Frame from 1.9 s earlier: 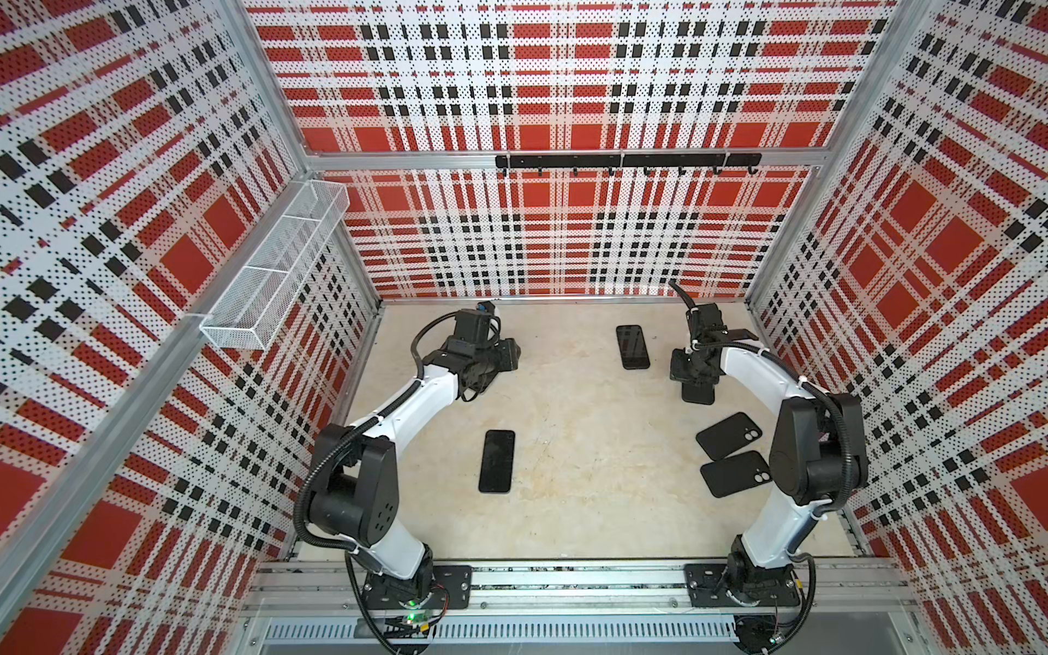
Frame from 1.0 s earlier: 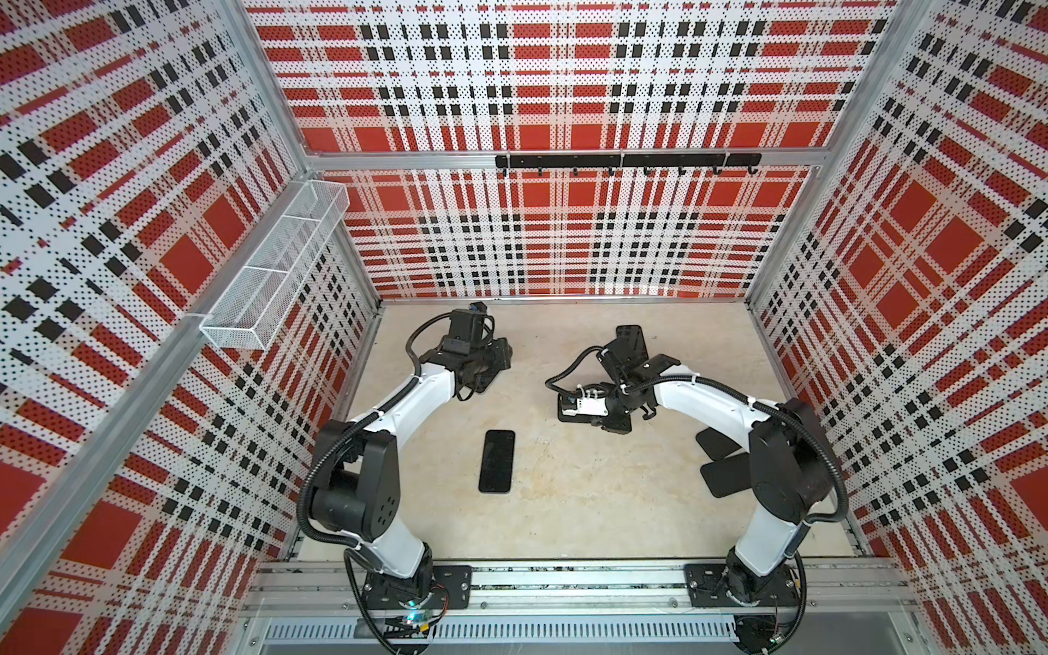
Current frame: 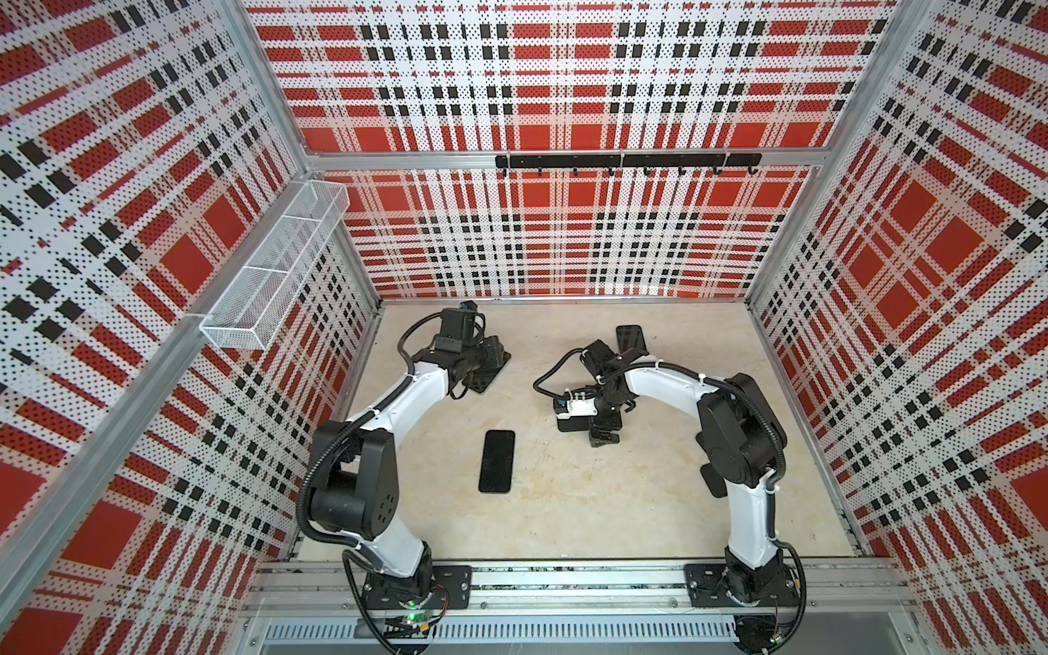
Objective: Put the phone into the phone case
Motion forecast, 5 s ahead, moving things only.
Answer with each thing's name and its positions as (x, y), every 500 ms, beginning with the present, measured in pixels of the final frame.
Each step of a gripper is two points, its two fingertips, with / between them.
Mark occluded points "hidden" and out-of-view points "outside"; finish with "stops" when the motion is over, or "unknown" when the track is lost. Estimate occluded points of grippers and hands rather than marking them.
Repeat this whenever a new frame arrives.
black smartphone: (496, 460) (496, 460) (496, 460) (496, 460) (496, 460) (499, 460) (502, 440) (504, 415) (505, 398) stops
robot's left gripper: (485, 352)/(503, 349) (483, 364)/(514, 361) (486, 412)/(524, 416) (479, 455)/(517, 462) (479, 458)/(518, 463) (485, 458)/(515, 460) (499, 441)/(527, 436) (497, 419)/(515, 399) (497, 407)/(502, 381) stops
robot's right gripper: (594, 445)/(591, 410) (606, 379)/(640, 357) (637, 381)/(680, 379) (644, 388)/(687, 386) (641, 386)/(682, 383) (633, 384)/(674, 380) (575, 418)/(602, 401) (553, 430)/(567, 419) (526, 428)/(537, 421) (517, 413)/(522, 410) (517, 411)/(520, 409)

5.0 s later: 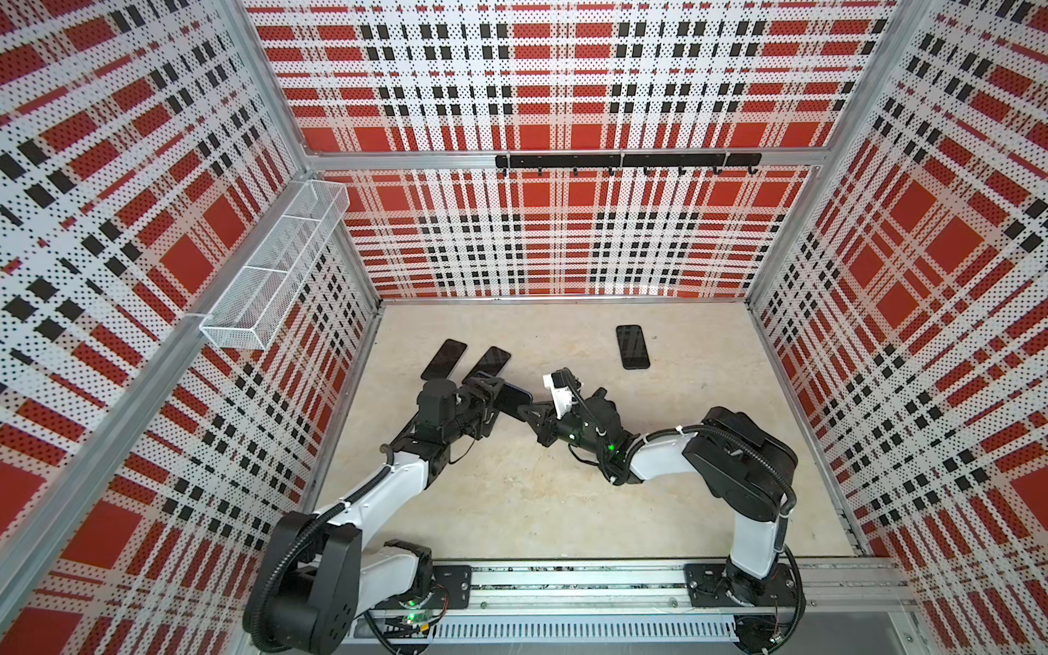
black smartphone: (506, 396) (509, 395) (578, 375) (619, 373) (611, 401) (603, 406) (598, 408) (587, 409) stops
robot's left gripper: (499, 408)/(503, 382) (496, 407)/(509, 376) (496, 364)/(524, 348) (530, 368)/(556, 366) (543, 404)/(564, 403) (549, 420)/(563, 419) stops
robot's right gripper: (517, 411)/(520, 409) (524, 404)/(526, 402) (590, 382)/(593, 382) (634, 376)/(636, 376) (626, 399)/(628, 400) (622, 402)/(624, 403) (617, 405)/(619, 406) (602, 408)/(604, 410) (601, 409)/(602, 410) (601, 412)/(606, 415) (608, 404)/(619, 407)

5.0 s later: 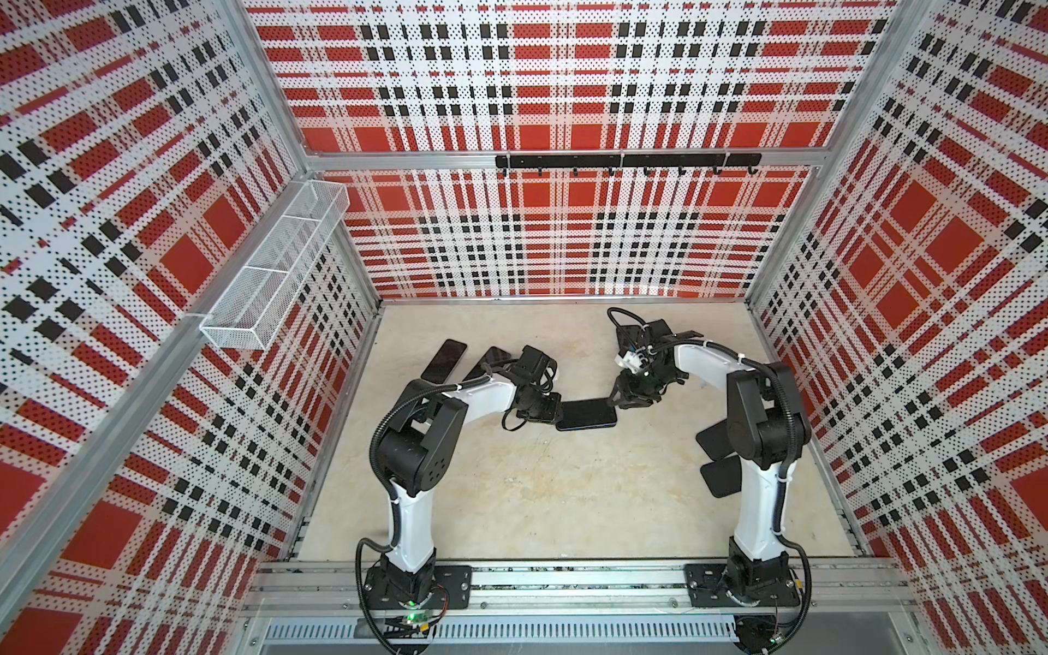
robot's right gripper: (608, 404)/(619, 407) (612, 411)/(619, 412) (612, 415)/(616, 416) (607, 422)/(610, 422) (607, 427)/(609, 427) (606, 428)/(608, 428) (606, 429)/(608, 429) (605, 429)/(608, 429) (605, 429)/(608, 430) (604, 428)/(609, 428) (615, 402)/(627, 400)

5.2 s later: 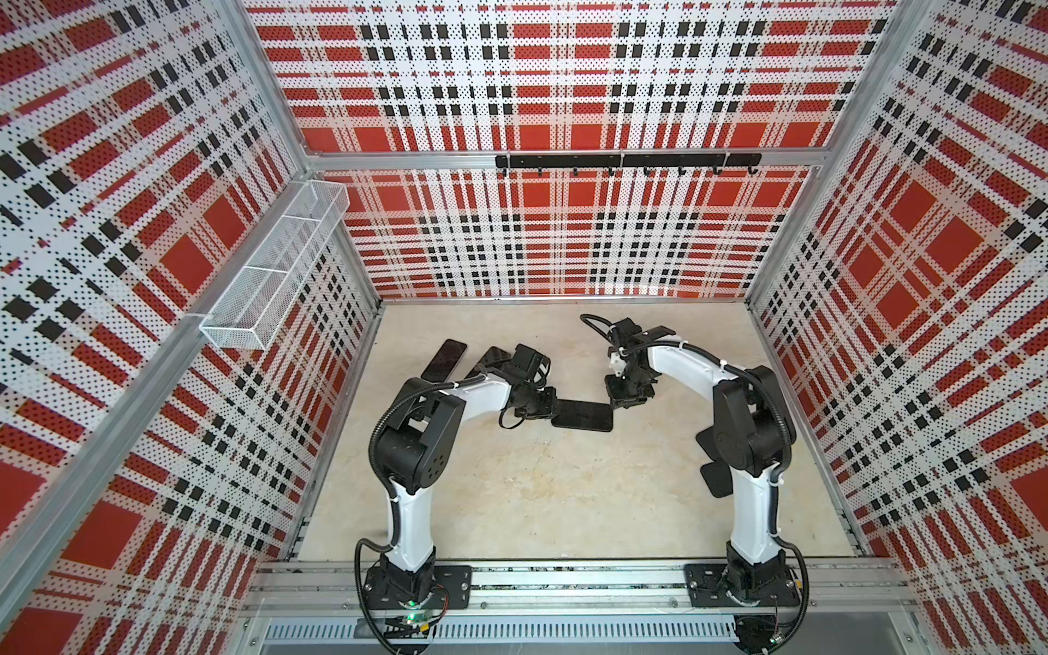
black phone case: (583, 416) (583, 416) (583, 416) (583, 416) (583, 415) (585, 404) (592, 374) (596, 354) stops
black smartphone: (583, 414) (583, 414) (583, 414) (583, 414) (583, 413) (585, 402) (592, 374) (596, 353) stops
robot's left gripper: (553, 413)/(560, 413) (553, 413)/(560, 413) (526, 399)/(546, 396) (503, 380)/(523, 375) (502, 379)/(522, 375) (502, 380)/(522, 375) (496, 376)/(517, 371) stops
robot's right gripper: (612, 407)/(623, 406) (608, 413)/(615, 412) (602, 406)/(617, 383) (595, 428)/(595, 394) (592, 432)/(592, 400) (591, 422)/(598, 399) (590, 387)/(612, 372) (587, 356)/(613, 354) stops

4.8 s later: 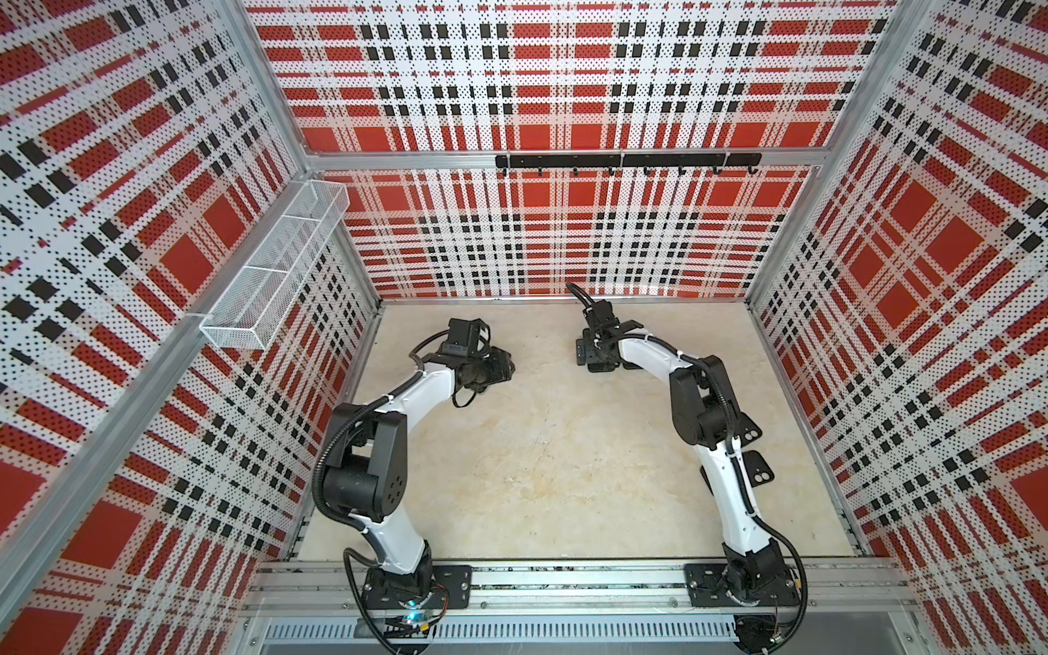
black phone case: (729, 436) (729, 436) (729, 436) (729, 436) (729, 436) (717, 417) (694, 395) (600, 408) (579, 424) stops
robot's left gripper: (494, 373)/(514, 368) (493, 373)/(513, 368) (503, 373)/(523, 369) (509, 375)/(530, 371) (509, 373)/(530, 370) (509, 372)/(529, 369) (502, 370)/(522, 366) (475, 363)/(496, 357) (469, 362)/(490, 355) (471, 362)/(493, 356) (469, 364)/(501, 360)
robot's right gripper: (584, 354)/(618, 353) (608, 340)/(642, 338) (695, 395)/(722, 402) (708, 416)/(728, 424) (713, 422)/(723, 426) (715, 420)/(716, 421) (675, 382)/(676, 382) (596, 422)/(596, 421) (579, 440)/(579, 439) (576, 451)/(573, 435) (582, 442)/(585, 405)

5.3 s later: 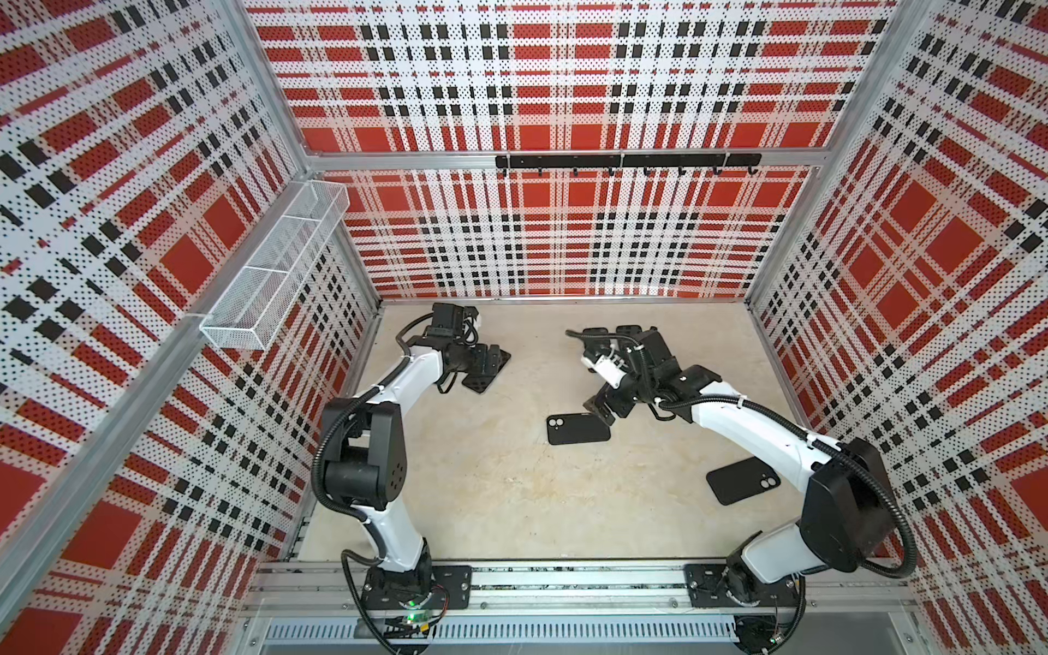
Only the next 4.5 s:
black smartphone: (486, 370) (486, 370) (486, 370) (486, 370) (486, 371) (494, 385) (492, 397) (498, 403) (501, 408) (504, 410)
robot's left gripper: (465, 360)/(500, 361) (479, 357)/(510, 372) (483, 352)/(511, 368) (477, 357)/(504, 371) (482, 364)/(503, 374) (488, 373)/(511, 382) (484, 392)/(510, 388) (486, 406)/(499, 383) (492, 423)/(493, 396) (492, 420)/(491, 393)
robot's right gripper: (586, 406)/(610, 375) (598, 416)/(626, 400) (608, 420)/(636, 403) (609, 426)/(637, 409) (610, 420)/(638, 404) (609, 412)/(637, 397) (575, 414)/(600, 394) (526, 416)/(543, 405) (516, 412)/(526, 406) (508, 420)/(515, 415)

